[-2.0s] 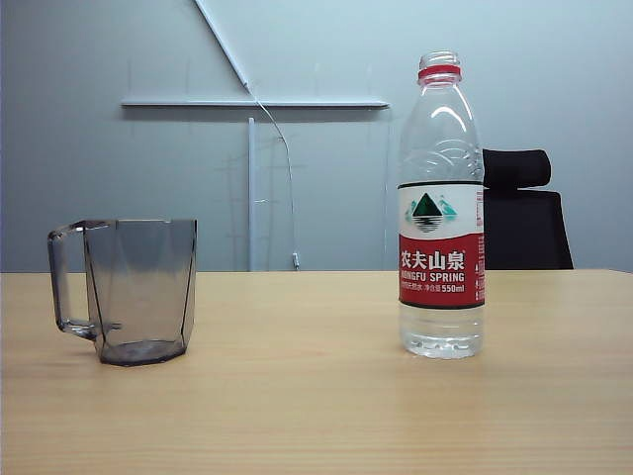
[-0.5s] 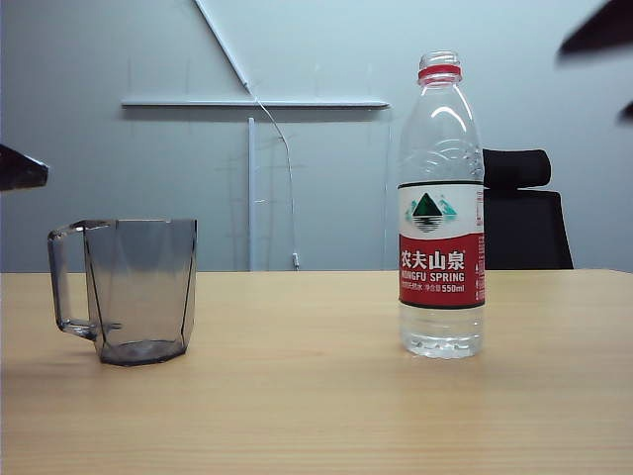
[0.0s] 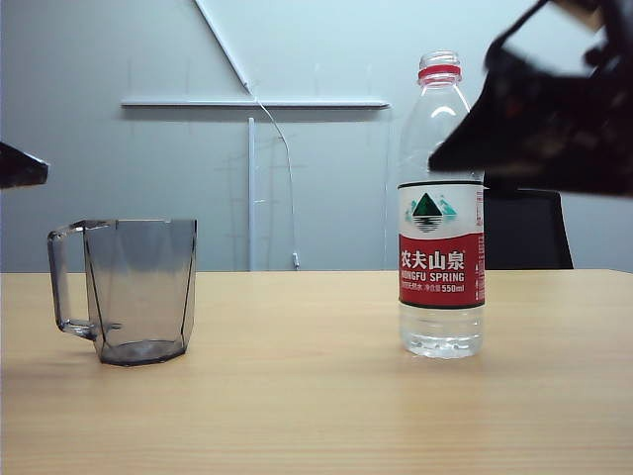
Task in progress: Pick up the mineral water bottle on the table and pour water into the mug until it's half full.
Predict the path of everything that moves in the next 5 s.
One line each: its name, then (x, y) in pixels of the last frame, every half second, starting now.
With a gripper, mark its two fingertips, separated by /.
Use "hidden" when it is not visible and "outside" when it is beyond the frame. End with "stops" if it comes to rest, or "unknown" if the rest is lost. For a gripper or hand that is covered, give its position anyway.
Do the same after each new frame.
clear water bottle with red label: (441, 208) (442, 208) (440, 208) (437, 209) (421, 201) (347, 172) (300, 177) (285, 194) (276, 190) (274, 188) (280, 186)
robot's left gripper: (55, 185)/(55, 185) (55, 185)/(55, 185) (55, 185)/(55, 185) (55, 185)/(55, 185) (37, 190)/(37, 190) outside outside stops
robot's right gripper: (431, 165)/(505, 182) (409, 216)/(482, 224) (397, 226)/(469, 235) (396, 212)/(447, 220) (399, 212)/(438, 215) (288, 193)/(320, 173) (277, 200)/(297, 169) (282, 227)/(291, 188) (276, 210)/(279, 171) (277, 216)/(274, 175) (289, 208)/(282, 168)

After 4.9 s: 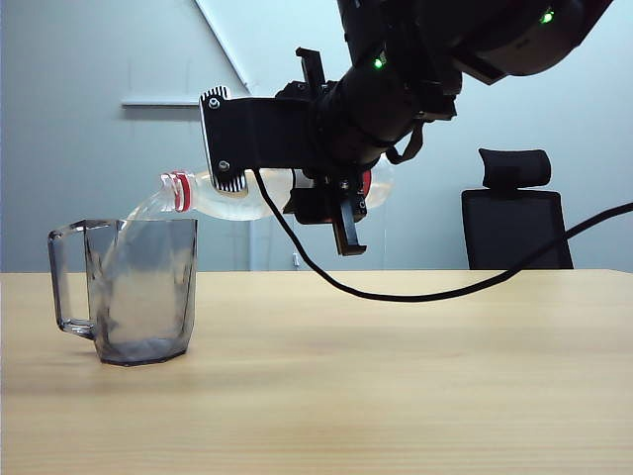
clear water bottle with red label: (280, 187) (281, 180) (281, 178) (293, 189) (318, 174) (378, 184) (408, 202) (414, 208) (430, 207) stops
robot's right gripper: (288, 211)/(281, 170) (289, 203)/(282, 162) (289, 202)/(282, 161) (288, 218)/(300, 182) (292, 156)/(325, 150) (352, 192)/(388, 197) (364, 211)/(417, 218) (371, 219)/(446, 228) (409, 178)/(488, 209) (439, 111)/(515, 162) (561, 56)/(561, 56)

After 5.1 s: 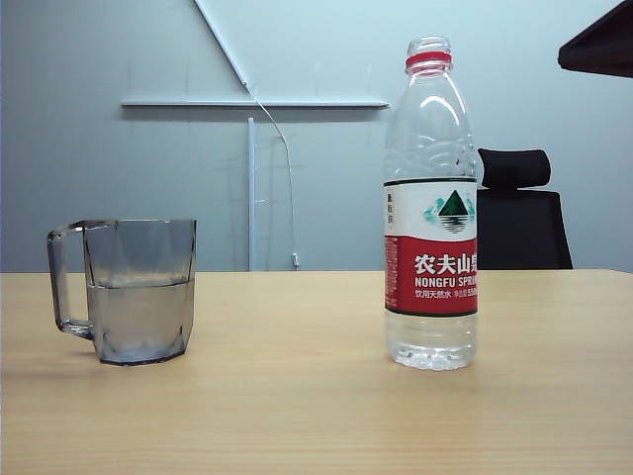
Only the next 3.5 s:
robot's right gripper: (568, 50)/(568, 50) (577, 35)/(577, 35) (591, 58)/(591, 58) outside outside outside stops

